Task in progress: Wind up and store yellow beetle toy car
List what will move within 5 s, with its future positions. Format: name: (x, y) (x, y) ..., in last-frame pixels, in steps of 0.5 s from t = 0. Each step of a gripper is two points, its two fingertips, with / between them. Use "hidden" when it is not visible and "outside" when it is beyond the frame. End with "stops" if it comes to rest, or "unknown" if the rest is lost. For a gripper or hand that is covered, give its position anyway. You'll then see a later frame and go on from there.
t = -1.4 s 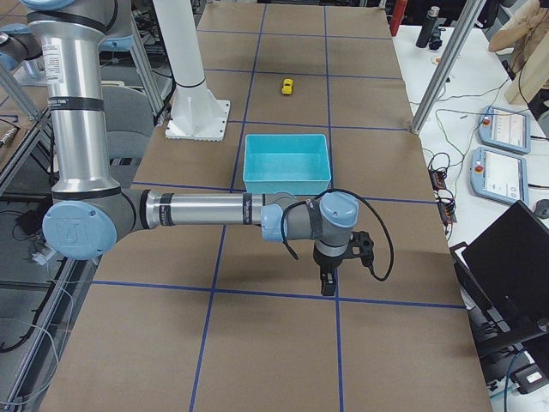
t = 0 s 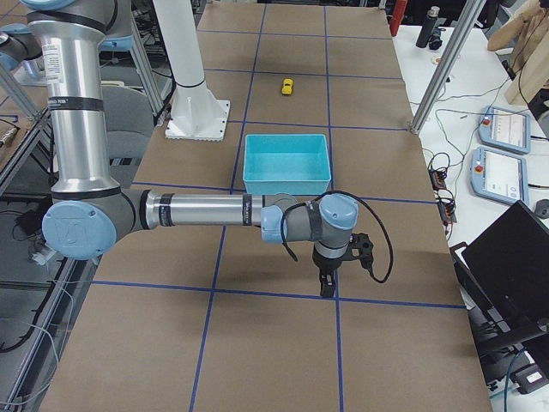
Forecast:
robot's left gripper: outside outside outside outside outside outside outside (331, 9)/(325, 16) (334, 13)/(321, 19) (320, 29)/(303, 32) (308, 45)/(290, 47)

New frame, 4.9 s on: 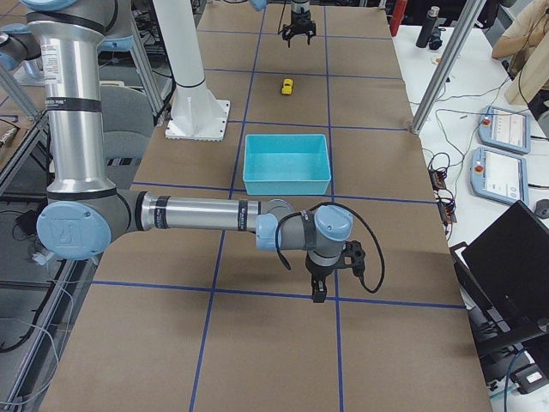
robot's left gripper: (310, 43)/(292, 45) (300, 55)/(282, 54) (297, 64)/(280, 63) (298, 77)/(281, 75) (295, 82)/(278, 80) (293, 86)/(276, 84) (293, 88)/(277, 86) (293, 89)/(277, 86) (294, 90)/(278, 88) (294, 90)/(279, 88) (294, 90)/(282, 89)

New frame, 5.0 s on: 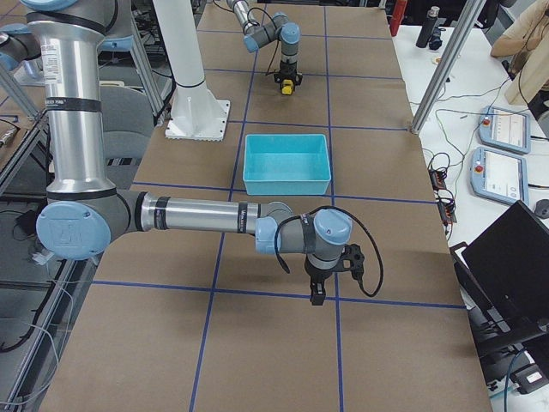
yellow beetle toy car: (287, 87) (289, 86) (291, 85) (293, 85) (294, 84) (296, 84) (297, 81) (298, 79) (298, 76) (297, 74) (297, 72)
robot's left gripper: (294, 90)/(282, 89) (295, 91)/(283, 90) (296, 90)/(287, 89) (300, 87)/(291, 86) (302, 90)/(292, 89) (301, 89)/(292, 88) (303, 86)/(294, 85) (303, 85)/(294, 84) (302, 82)/(293, 81) stops

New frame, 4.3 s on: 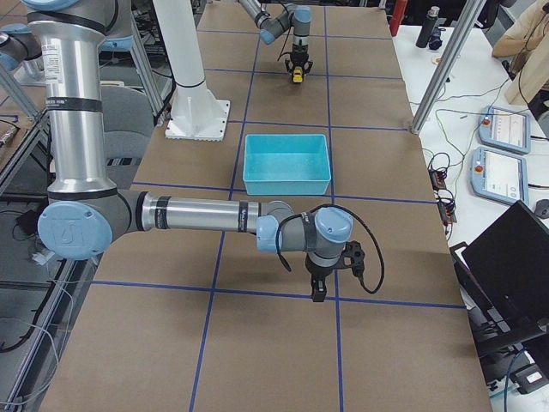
yellow beetle toy car: (298, 75) (297, 73) (296, 71) (296, 69) (296, 67) (296, 65) (295, 64) (293, 60) (291, 55) (290, 57) (292, 70)
robot's left gripper: (302, 80)/(293, 79) (302, 78)/(293, 78) (301, 77)/(292, 76) (301, 75)/(292, 74) (301, 72)/(292, 71) (300, 71)/(292, 70) (300, 71)/(291, 70) (299, 68)/(290, 67) (296, 59)/(288, 58) (299, 47)/(284, 45) (299, 45)/(284, 44)

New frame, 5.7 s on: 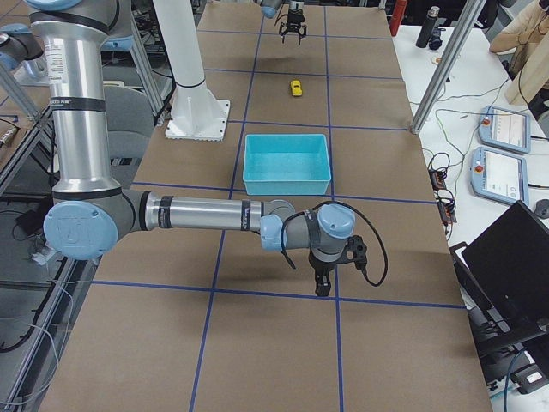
robot's left gripper: (299, 45)/(284, 43) (301, 41)/(287, 40) (310, 30)/(296, 31) (321, 22)/(307, 23) (325, 9)/(318, 13) outside outside outside stops
robot's right gripper: (315, 263)/(318, 292) (315, 263)/(318, 292) (315, 263)/(318, 292) (318, 248)/(323, 276) (329, 217)/(339, 241) (332, 176)/(347, 194) (320, 132)/(337, 144) (300, 101)/(318, 110) (275, 100)/(293, 107) (268, 84)/(285, 89) (278, 86)/(294, 88)

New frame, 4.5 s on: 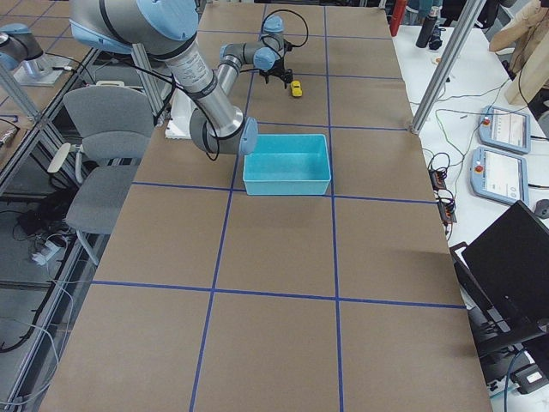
robot's right gripper: (268, 85)/(285, 90) (277, 87)/(294, 90) (276, 78)/(293, 79) (285, 84)/(302, 83) (292, 86)/(309, 85) (288, 85)/(304, 84) (287, 87)/(303, 87) (286, 86)/(302, 86) (288, 86)/(301, 86) (291, 84)/(299, 84) (287, 80)/(295, 80)

